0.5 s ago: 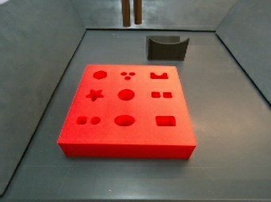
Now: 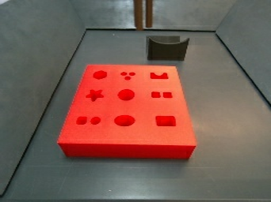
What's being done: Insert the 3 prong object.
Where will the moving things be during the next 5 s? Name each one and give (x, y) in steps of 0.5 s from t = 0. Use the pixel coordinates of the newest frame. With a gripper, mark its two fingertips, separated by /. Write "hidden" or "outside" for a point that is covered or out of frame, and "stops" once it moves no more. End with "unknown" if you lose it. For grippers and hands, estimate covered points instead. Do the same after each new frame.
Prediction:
brown three-prong peg: (143, 4) (139, 3) (136, 2) (138, 16) (137, 30) (132, 39) (129, 40) (131, 43) (133, 48) (131, 50) (131, 51)
gripper: outside outside outside (149, 2)/(131, 3) (147, 18)/(132, 20) (141, 30)/(125, 32) (133, 28)/(116, 31) (142, 33)/(127, 36) (140, 40)/(124, 44) stops

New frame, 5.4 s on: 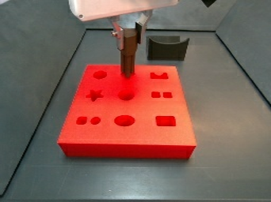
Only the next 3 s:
brown three-prong peg: (129, 52) (127, 54) (127, 59) (124, 68) (124, 71) (123, 73) (123, 75)
red block with shaped holes: (128, 110) (128, 110) (127, 110) (124, 111) (123, 115) (121, 118) (120, 121)
gripper: (137, 43)/(121, 47) (135, 45)/(120, 49) (134, 52)/(120, 55) (132, 62)/(118, 65) (129, 65)/(115, 69) (128, 69)/(113, 72) (131, 71)/(115, 74)

